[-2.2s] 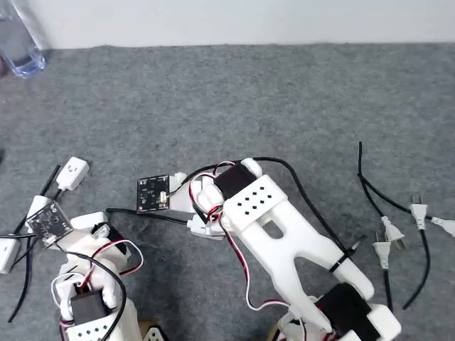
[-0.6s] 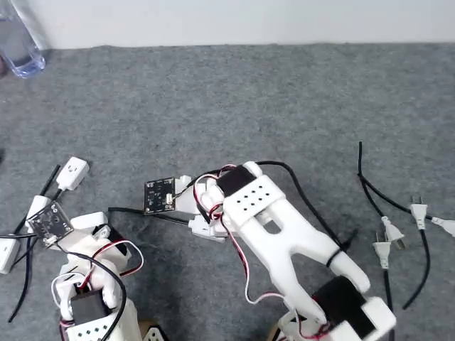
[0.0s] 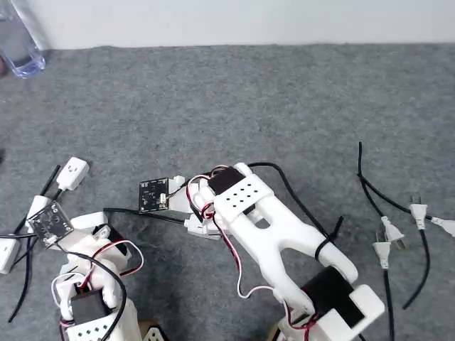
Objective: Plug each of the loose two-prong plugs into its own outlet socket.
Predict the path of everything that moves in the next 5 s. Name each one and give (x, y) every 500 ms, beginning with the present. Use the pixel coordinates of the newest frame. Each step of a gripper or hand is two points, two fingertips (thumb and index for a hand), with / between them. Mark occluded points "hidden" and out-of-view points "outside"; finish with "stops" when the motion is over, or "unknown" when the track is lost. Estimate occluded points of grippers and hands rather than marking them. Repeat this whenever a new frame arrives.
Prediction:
right gripper: (213, 220)/(215, 234) (212, 219)/(214, 233) (216, 216)/(219, 230) (221, 214)/(223, 228) (225, 210)/(227, 224) (226, 203)/(227, 218) (229, 203)/(228, 217) (243, 184)/(238, 198) (267, 137)/(258, 147) (270, 110)/(258, 117) (264, 107)/(253, 114)
human hand: outside outside outside outside outside outside outside outside outside (320, 338)/(301, 328) (318, 338)/(291, 321)

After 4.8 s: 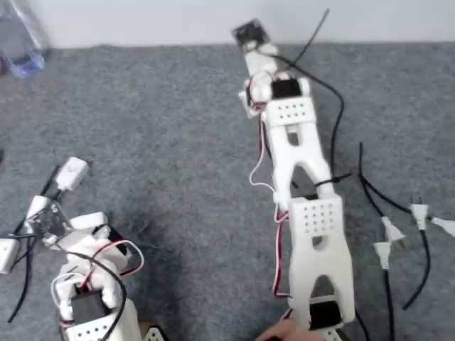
left gripper: (96, 229)/(106, 224) (96, 229)/(106, 224) (96, 229)/(106, 224) (98, 227)/(108, 221) (99, 226)/(109, 220) (99, 226)/(109, 220) (89, 224)/(99, 217) (63, 220)/(75, 210) (37, 219)/(49, 207) (11, 235)/(15, 225) (6, 232)/(8, 227)
right gripper: (265, 102)/(253, 107) (263, 116)/(252, 123) (261, 112)/(247, 121) (267, 106)/(247, 119) (276, 114)/(252, 130) (292, 152)/(264, 172) (305, 181)/(274, 202) (313, 194)/(279, 214) (320, 205)/(283, 224) stops

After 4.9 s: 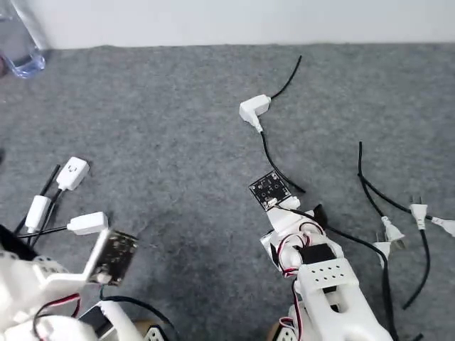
white outlet socket with black cord: (88, 223) (88, 223) (88, 223) (88, 223) (90, 224) (113, 222) (167, 209) (214, 202) (216, 209) (217, 215) (217, 215)
white outlet socket with black cord: (73, 173) (73, 173) (73, 173) (73, 173) (73, 173) (75, 173) (82, 171) (88, 169) stops
white outlet socket with black cord: (38, 212) hidden hidden hidden hidden hidden hidden (65, 195) stops
left gripper: (0, 234)/(1, 225) (28, 221)/(34, 232) (53, 211)/(63, 235) (68, 208)/(78, 234) (74, 212)/(82, 237) (100, 211)/(105, 235) (156, 197)/(156, 221) (204, 190)/(201, 215) (209, 196)/(208, 224) (214, 198)/(214, 229) (202, 169)/(210, 203)
right gripper: (320, 205)/(283, 224) (320, 205)/(283, 224) (320, 205)/(283, 224) (320, 205)/(283, 224) (320, 205)/(283, 224) (322, 205)/(285, 223) (329, 206)/(291, 222) (343, 210)/(304, 221) (354, 213)/(313, 220) (363, 216)/(322, 218) (363, 214)/(322, 217)

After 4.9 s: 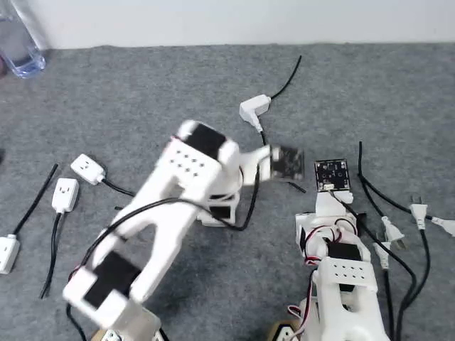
left gripper: (220, 183)/(218, 217) (133, 114)/(179, 147) (90, 200)/(136, 215) (77, 186)/(120, 193) (77, 202)/(109, 196) (93, 204)/(124, 201) (102, 203)/(130, 203) (112, 204)/(136, 205) stops
right gripper: (364, 214)/(323, 217) (359, 216)/(318, 219) (368, 213)/(327, 214) (378, 215)/(338, 217) (393, 230)/(354, 236) (396, 241)/(360, 251) (395, 241)/(362, 254) (397, 239)/(365, 254) (393, 239)/(363, 255) (389, 235)/(362, 250) (385, 232)/(360, 248)

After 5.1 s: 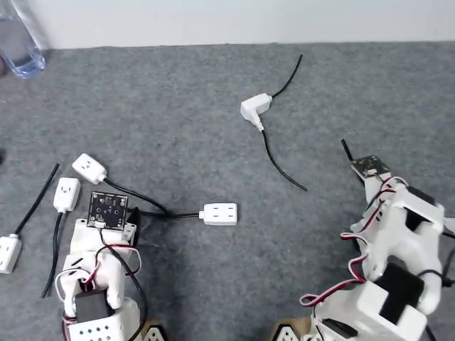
right gripper: (384, 232)/(359, 247) (377, 238)/(352, 256) (375, 242)/(355, 258) (369, 247)/(358, 255) (342, 229)/(332, 240) (316, 212)/(307, 224) (284, 211)/(279, 224) (284, 213)/(282, 227) (285, 215)/(284, 229) (286, 209)/(288, 223) (287, 207)/(288, 222)

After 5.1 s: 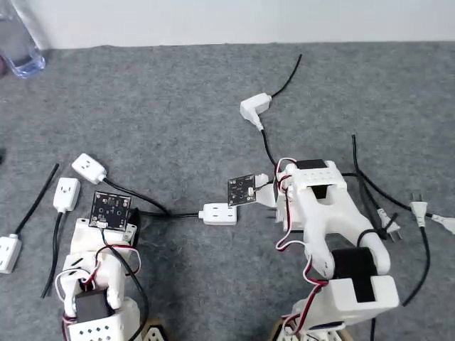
left gripper: (114, 205)/(136, 207) (114, 205)/(136, 207) (114, 205)/(136, 207) (114, 205)/(136, 207) (122, 197)/(140, 198) (134, 182)/(145, 181) (151, 177)/(160, 177) (174, 186)/(188, 190) (197, 195)/(216, 204) (202, 197)/(222, 208) (206, 182)/(214, 179)
right gripper: (287, 207)/(288, 222) (286, 207)/(287, 222) (285, 207)/(286, 221) (283, 209)/(284, 223) (276, 207)/(276, 221) (268, 200)/(265, 214) (257, 198)/(253, 212) (244, 204)/(240, 218) (231, 210)/(226, 223) (224, 213)/(219, 226) (223, 215)/(218, 229)

